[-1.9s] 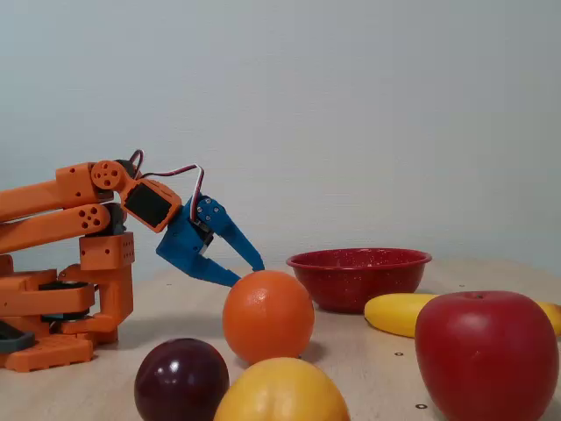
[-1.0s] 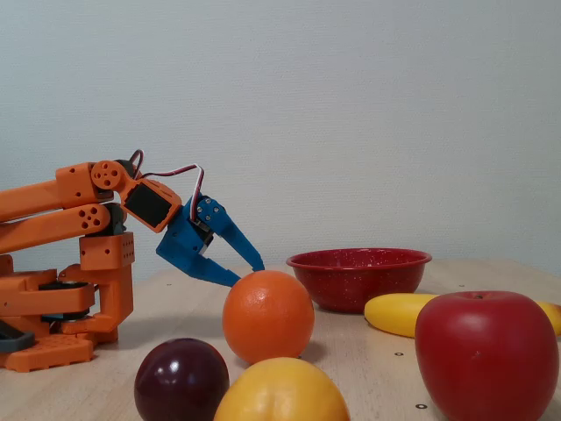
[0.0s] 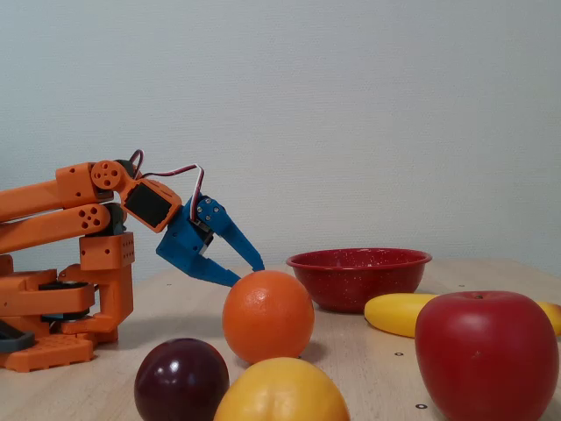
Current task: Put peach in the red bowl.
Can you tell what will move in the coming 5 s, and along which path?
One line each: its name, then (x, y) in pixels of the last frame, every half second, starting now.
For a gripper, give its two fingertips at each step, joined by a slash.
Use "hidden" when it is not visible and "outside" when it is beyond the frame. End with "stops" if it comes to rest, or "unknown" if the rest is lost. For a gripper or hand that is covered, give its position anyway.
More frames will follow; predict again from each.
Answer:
gripper: (254, 327)/(254, 327) (254, 327)/(254, 327) (254, 327)/(254, 327) (252, 329)/(252, 329) (246, 293)/(246, 293) (236, 234)/(236, 234) (235, 177)/(235, 177) (251, 165)/(251, 165) (264, 160)/(264, 160) (269, 184)/(269, 184) (247, 248)/(247, 248)

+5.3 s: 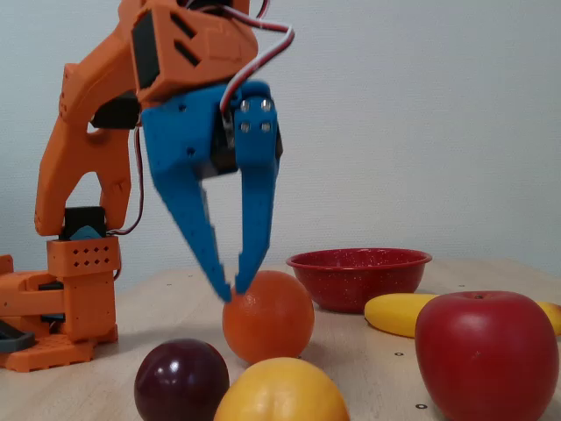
gripper: (232, 299)/(232, 299) (185, 310)/(305, 291) (171, 353)/(313, 330) (168, 364)/(315, 345) (175, 391)/(323, 380) (189, 411)/(340, 403) (204, 418)/(351, 410) outside/(358, 411) outside outside outside

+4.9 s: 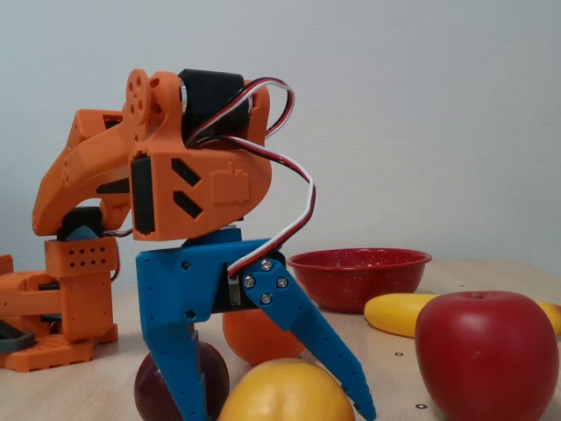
yellow peach: (287, 417) (288, 419) (294, 419) (295, 419) (300, 419) (305, 419) (309, 419) (301, 416) (276, 405) (251, 395) (247, 356)
gripper: outside outside outside outside outside outside outside outside outside outside outside/(327, 398)

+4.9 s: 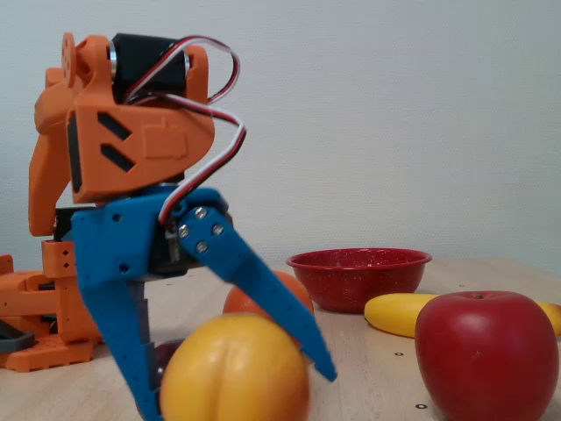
yellow peach: (235, 382) (296, 251) (405, 102) (417, 110) (389, 160) (370, 195) (351, 230) (353, 246) (355, 263) (356, 273) (356, 273)
gripper: (171, 419)/(320, 400) (234, 300)/(380, 244) (372, 145)/(460, 86) (409, 135)/(453, 87) (375, 185)/(400, 150) (349, 188)/(369, 154) (342, 249)/(364, 223) (353, 273)/(375, 248) (349, 284)/(364, 262) (351, 261)/(366, 237) (342, 226)/(357, 210)

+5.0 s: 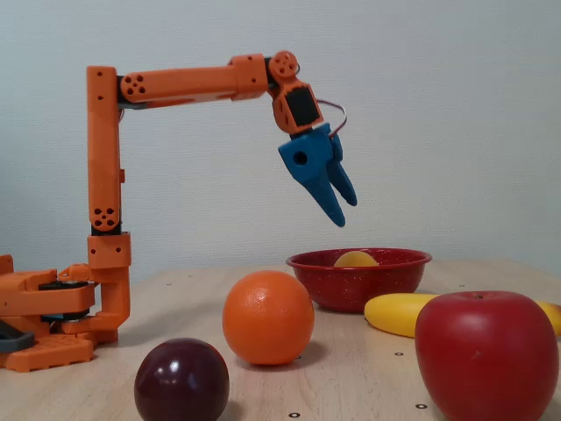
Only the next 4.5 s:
gripper: (342, 226)/(357, 210) (330, 195)/(330, 195) (274, 168)/(274, 168) (218, 189)/(218, 189) (205, 248)/(205, 248) (237, 304)/(237, 304) (242, 336)/(242, 336) stops

